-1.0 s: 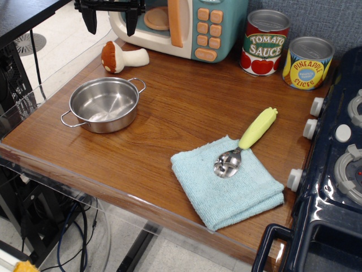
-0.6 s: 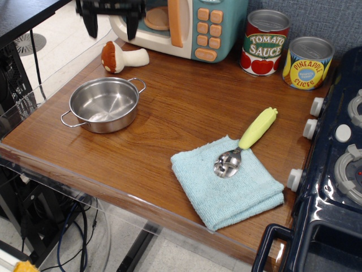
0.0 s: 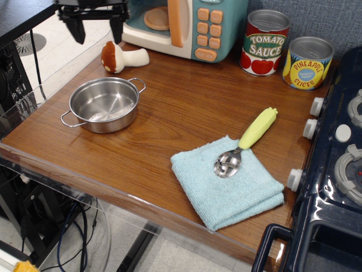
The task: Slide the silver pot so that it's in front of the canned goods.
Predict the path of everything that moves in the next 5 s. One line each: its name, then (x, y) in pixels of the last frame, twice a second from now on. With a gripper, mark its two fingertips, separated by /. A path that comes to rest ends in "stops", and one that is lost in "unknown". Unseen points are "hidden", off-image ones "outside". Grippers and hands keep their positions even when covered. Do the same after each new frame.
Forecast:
silver pot: (104, 105) (104, 105) (104, 105) (108, 105) (112, 106) (113, 95) (134, 66) (185, 71) (236, 76) (238, 90) (236, 93)
black robot gripper: (81, 44)/(118, 44) (57, 66)/(92, 67) (48, 87)/(84, 93) (70, 107)/(82, 109) (79, 110)/(86, 112) (79, 99)/(86, 101) (97, 73)/(105, 73) (148, 77)/(156, 77) (199, 82)/(206, 81) (203, 95)/(211, 94) (200, 101)/(208, 100)

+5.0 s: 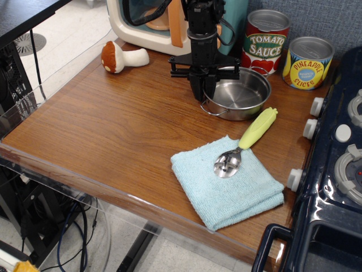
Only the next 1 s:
black robot gripper: (200, 101)/(208, 100) (188, 92)/(220, 95) (185, 66)/(226, 69)

